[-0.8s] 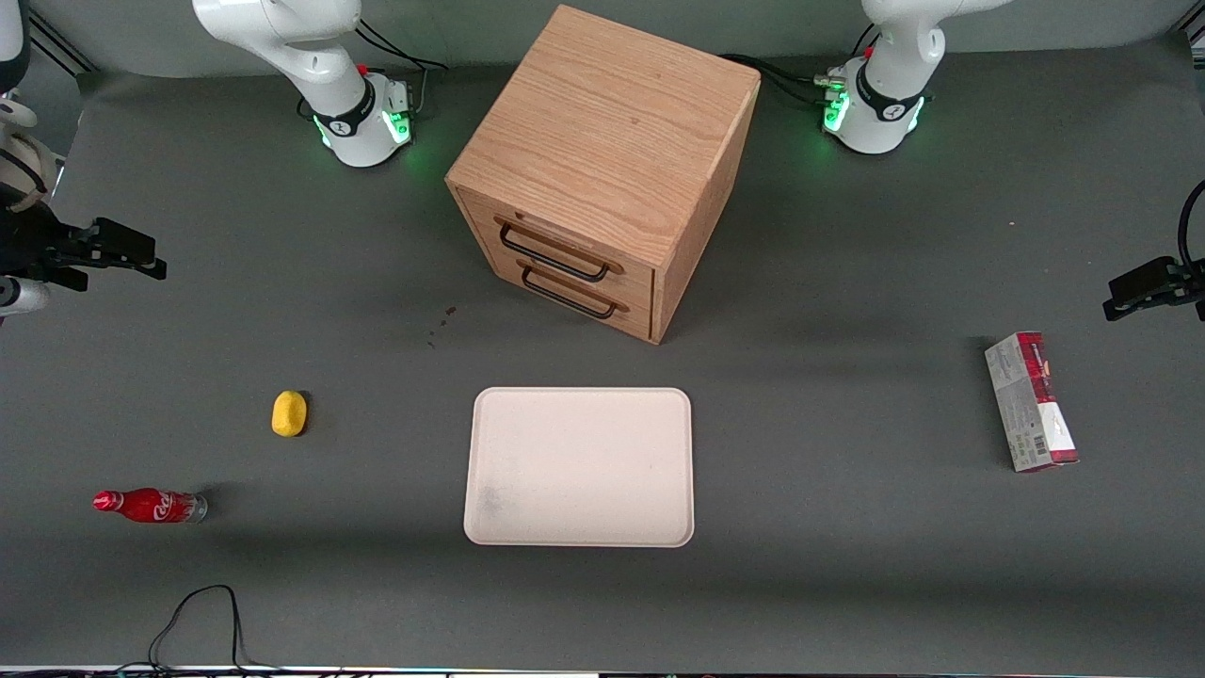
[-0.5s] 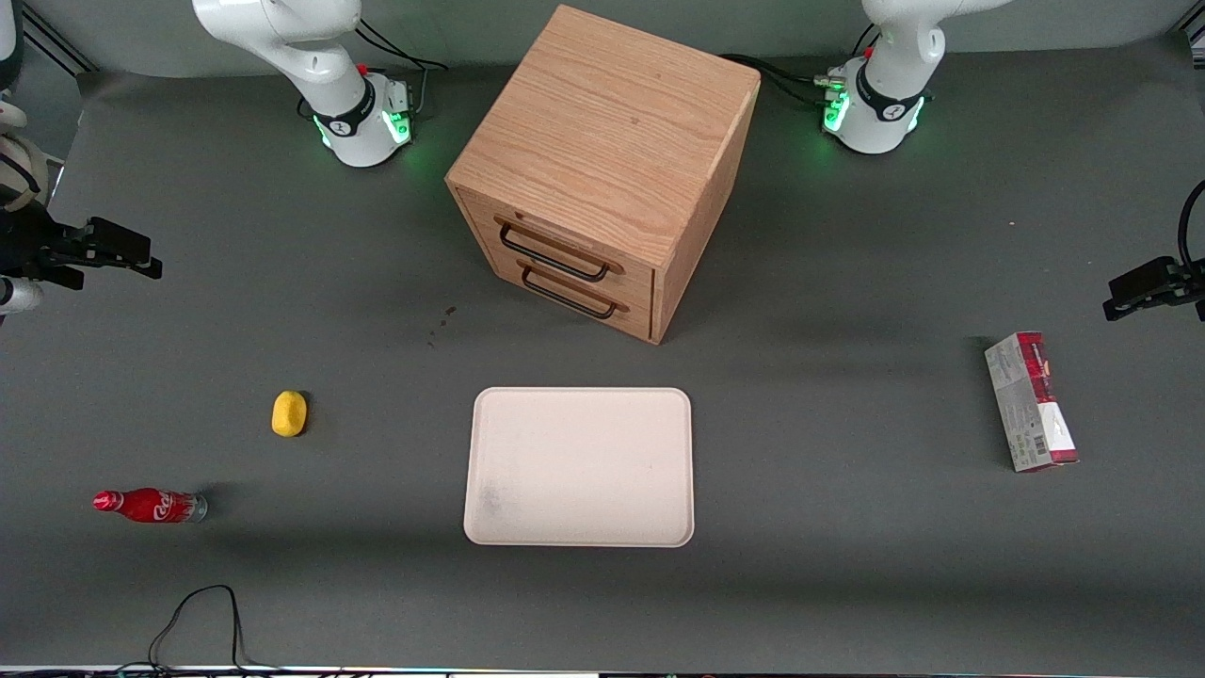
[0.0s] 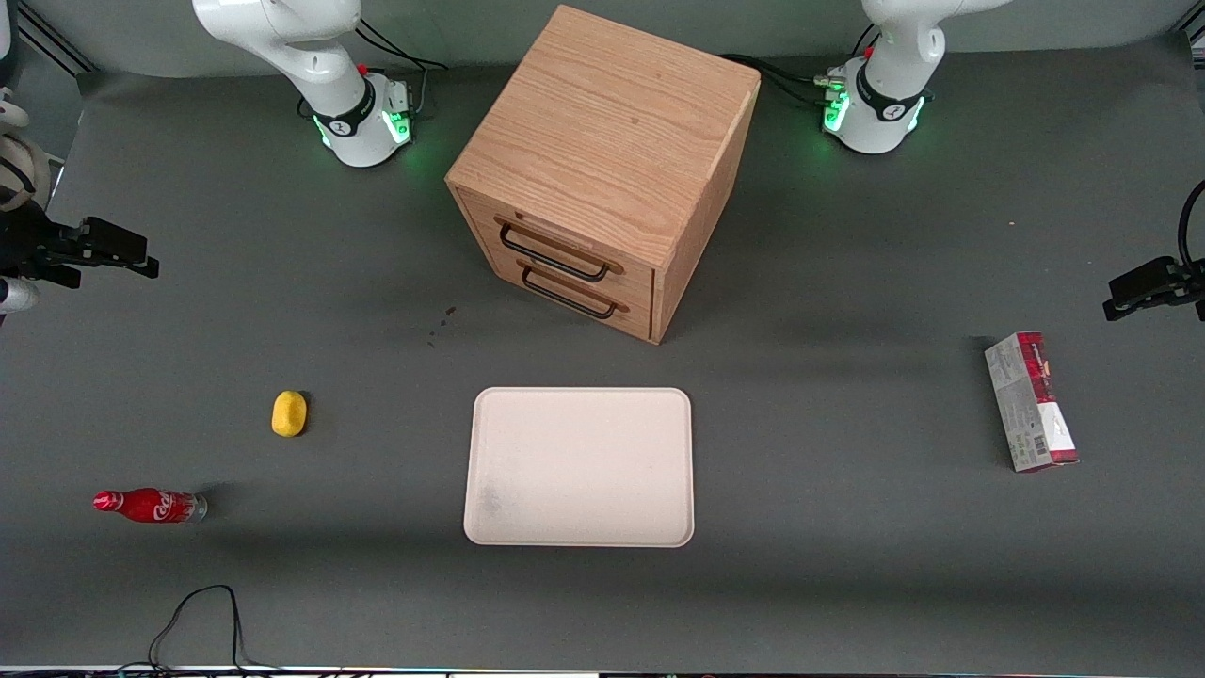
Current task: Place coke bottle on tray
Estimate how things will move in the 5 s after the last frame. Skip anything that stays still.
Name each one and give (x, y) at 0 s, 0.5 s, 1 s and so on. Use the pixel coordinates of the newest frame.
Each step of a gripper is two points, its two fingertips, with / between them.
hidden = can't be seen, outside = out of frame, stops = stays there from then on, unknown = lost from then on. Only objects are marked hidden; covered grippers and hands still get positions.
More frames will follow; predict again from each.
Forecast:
red coke bottle: (153, 505) (153, 505) (153, 505) (153, 505) (153, 505) (153, 505) (153, 505) (151, 505) (121, 454) (78, 358) (99, 326)
gripper: (84, 281)/(155, 272) (57, 282)/(127, 276) outside/(45, 386) (27, 470)/(94, 460) (73, 504)/(135, 489) (88, 504)/(145, 491) (98, 504)/(138, 495) (109, 503)/(129, 498) (81, 453)/(102, 447) (5, 346)/(30, 341) (27, 298)/(52, 294)

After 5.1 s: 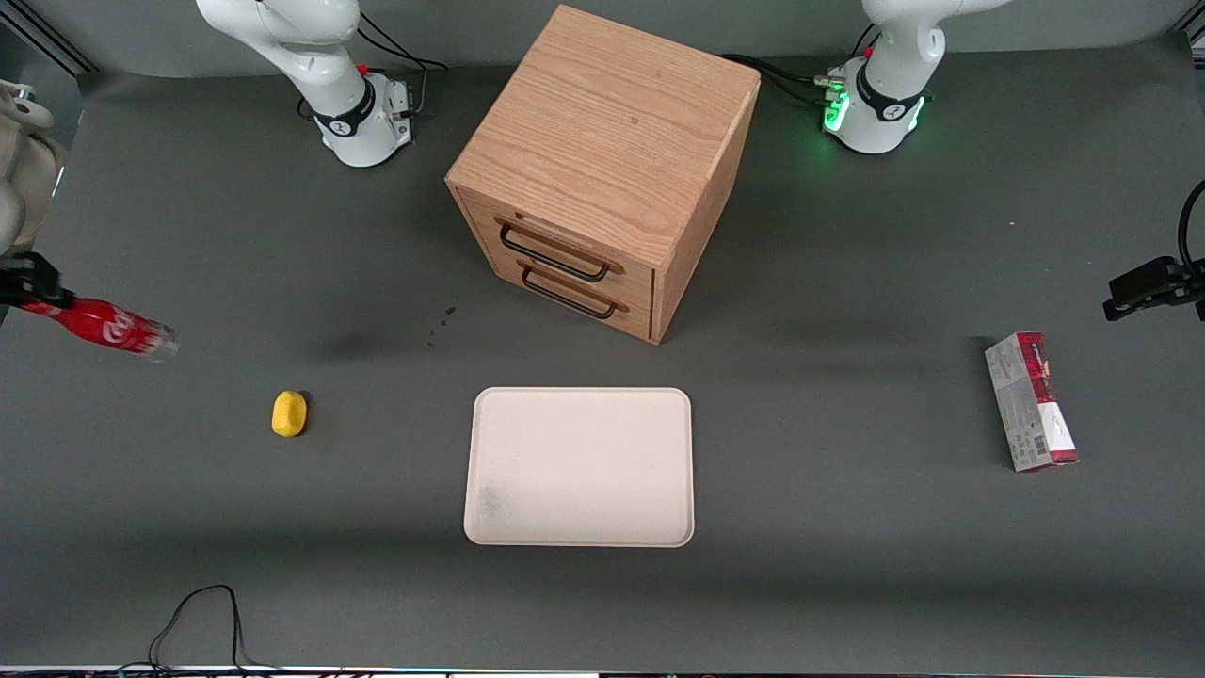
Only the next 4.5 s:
red coke bottle: (104, 324) (259, 387) (387, 441) (448, 476) (475, 491) stops
gripper: (47, 306)/(71, 302) (223, 374)/(246, 375) (360, 430)/(381, 434) (423, 463)/(442, 468) (452, 476)/(471, 481) (453, 478)/(471, 482) (434, 477)/(487, 489) (425, 478)/(483, 490) (331, 427)/(394, 433) (178, 325)/(246, 322)

